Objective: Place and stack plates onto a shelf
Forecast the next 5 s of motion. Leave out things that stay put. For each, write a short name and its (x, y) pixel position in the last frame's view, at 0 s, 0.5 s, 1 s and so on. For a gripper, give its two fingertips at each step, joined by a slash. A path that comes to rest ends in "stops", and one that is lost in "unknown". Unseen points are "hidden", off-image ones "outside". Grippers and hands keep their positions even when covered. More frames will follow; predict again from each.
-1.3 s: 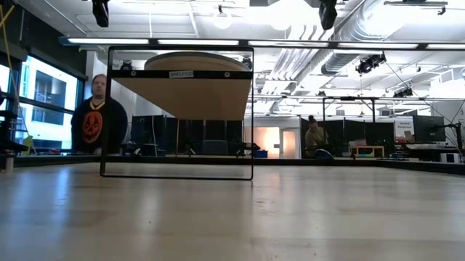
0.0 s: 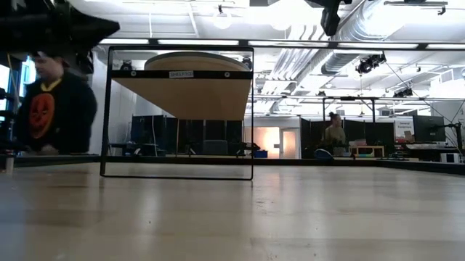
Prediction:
robot's left gripper: (122, 27)/(122, 27) (126, 62)/(126, 62) (127, 66)/(127, 66) (127, 66)/(127, 66) (127, 66)/(127, 66) (127, 66)/(127, 66) (126, 63)/(126, 63) stops
robot's right gripper: outside outside outside (365, 0)/(365, 0) (382, 36)/(382, 36) (370, 63)/(370, 63) stops

